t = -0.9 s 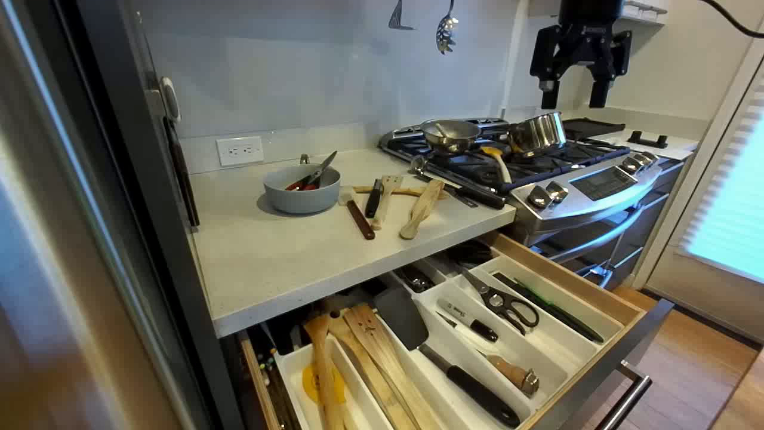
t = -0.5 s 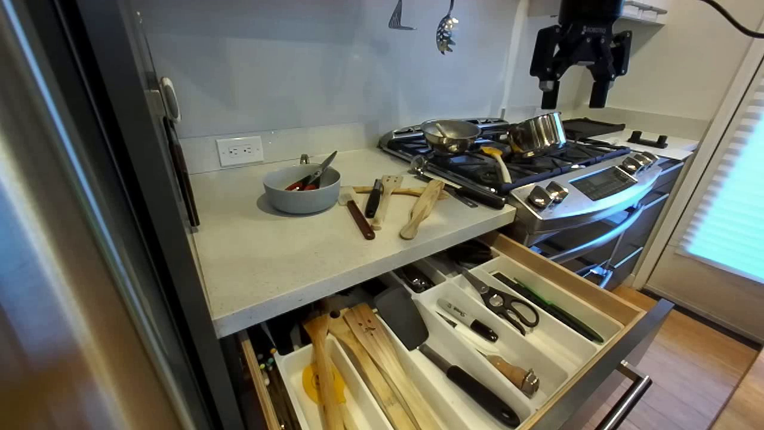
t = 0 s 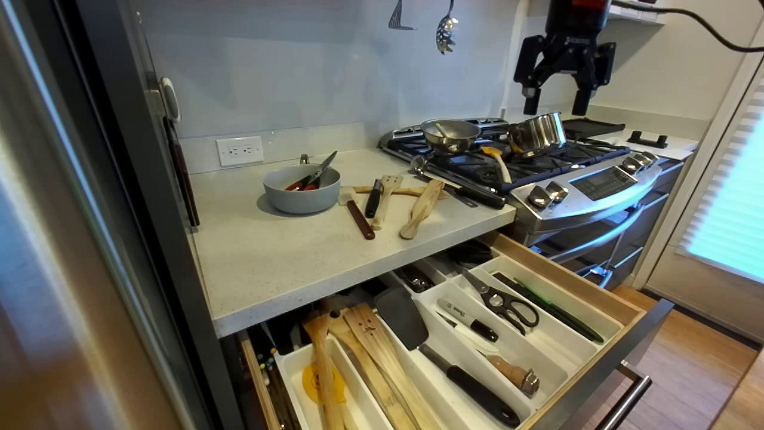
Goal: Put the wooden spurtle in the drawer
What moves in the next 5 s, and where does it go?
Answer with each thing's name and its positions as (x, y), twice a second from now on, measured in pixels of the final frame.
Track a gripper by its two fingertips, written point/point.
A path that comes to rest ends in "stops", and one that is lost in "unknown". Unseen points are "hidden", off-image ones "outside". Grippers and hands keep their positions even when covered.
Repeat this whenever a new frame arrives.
wooden spurtle: (423, 208) (423, 208) (423, 208) (423, 208) (423, 208) (423, 208) (420, 207) (419, 207) (427, 212) (438, 220) (450, 228)
gripper: (577, 116)/(532, 116) (526, 142)/(484, 139) (496, 152)/(456, 146) (479, 159)/(440, 150) (450, 198)/(416, 188) (440, 203)/(424, 199) (443, 202)/(417, 195) (439, 203)/(416, 198) (432, 201)/(415, 198) (406, 201)/(387, 197) (434, 214)/(413, 211)

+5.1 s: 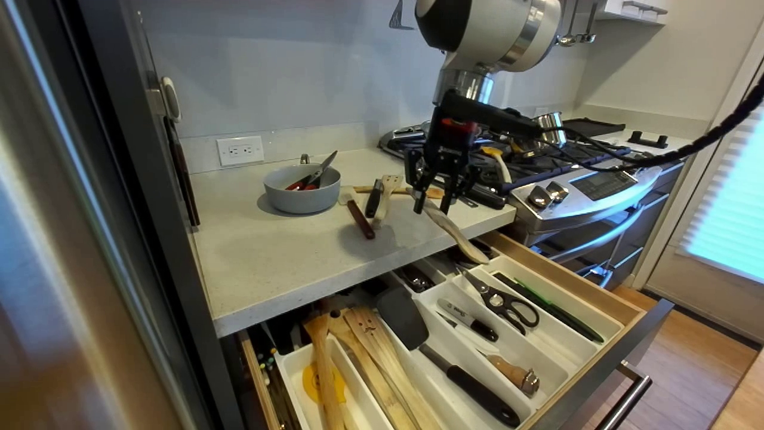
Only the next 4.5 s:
wooden spurtle: (451, 229) (445, 270) (440, 310) (438, 340) (445, 351) (447, 356) (422, 346) (402, 350) (398, 358) (393, 365)
gripper: (443, 219)/(422, 216) (472, 229)/(451, 224) (442, 266)/(420, 263) (396, 336)/(368, 338) (424, 360)/(398, 366) (421, 342)/(401, 354) (404, 331)/(385, 344) (381, 330)/(360, 343) (397, 325)/(355, 352) (424, 282)/(381, 306)

